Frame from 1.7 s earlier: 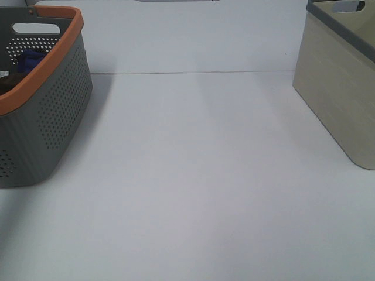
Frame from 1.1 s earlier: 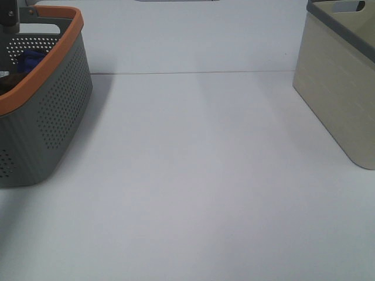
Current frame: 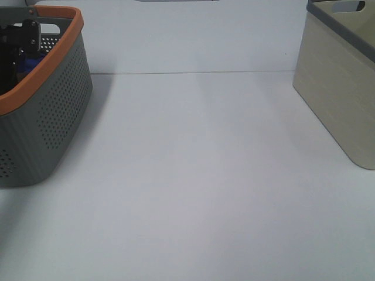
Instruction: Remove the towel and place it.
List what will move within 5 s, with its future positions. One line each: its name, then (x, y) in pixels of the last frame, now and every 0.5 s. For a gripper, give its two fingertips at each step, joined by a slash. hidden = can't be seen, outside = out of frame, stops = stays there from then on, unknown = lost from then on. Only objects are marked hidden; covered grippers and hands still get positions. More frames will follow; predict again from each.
brown towel: (8, 84) (8, 84) (8, 84) (8, 81) (8, 71) (7, 66) (11, 46) (48, 30) (193, 53) (210, 71) (216, 75)
left gripper: (9, 96)/(5, 105) (9, 99)/(6, 104) (7, 98)/(6, 101) (5, 91)/(4, 94) outside outside outside outside outside outside outside
right gripper: outside outside outside outside outside outside outside outside (306, 97)/(336, 49) (285, 79)/(315, 30) (261, 64)/(281, 28)

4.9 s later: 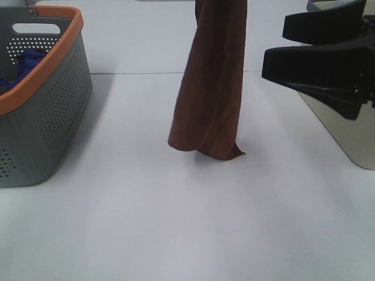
brown towel: (214, 75) (232, 74) (214, 73) (220, 80) (212, 87) (212, 96) (210, 105) (210, 101) (216, 87) stops
right gripper: (263, 64)/(284, 28) (247, 58)/(263, 34) (235, 94)/(243, 76) (224, 112)/(234, 95) (211, 123)/(225, 107) (215, 146)/(223, 133) (217, 157)/(222, 147) (221, 153)/(224, 144) (227, 135)/(229, 129) (219, 108)/(223, 102) (215, 106)/(219, 100)

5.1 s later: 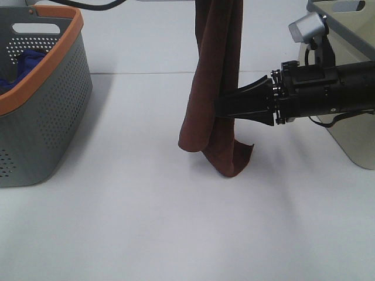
brown towel: (216, 85) (217, 85) (216, 84) (218, 82) (220, 80) (220, 80) (216, 79) (207, 77) (203, 74) (200, 61) (196, 53)
right gripper: (215, 108)/(219, 101) (194, 126)/(197, 123) (185, 142)/(187, 138) (187, 138)/(188, 134) (188, 133)/(190, 130) (193, 127)/(195, 124) (211, 114)/(213, 111) (249, 90)/(250, 87) (267, 70)/(269, 67) (256, 55)/(258, 53) (239, 55)/(241, 52)

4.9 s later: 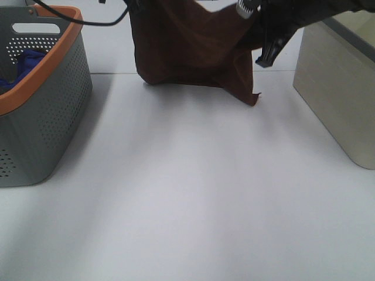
brown towel: (196, 46) (192, 98) (200, 132) (204, 146) (205, 155) stops
left gripper: (139, 11)/(137, 13) (132, 70)/(128, 73) (130, 123)/(127, 126) (135, 128)/(133, 136) (142, 127)/(140, 140) (152, 122)/(150, 140) (176, 53)/(171, 60) outside outside outside outside
right gripper: (238, 44)/(240, 42) (246, 120)/(248, 119) (269, 168)/(272, 166) (266, 182)/(273, 176) (259, 184)/(272, 176) (260, 159)/(280, 151) (271, 56)/(327, 53) outside outside outside outside

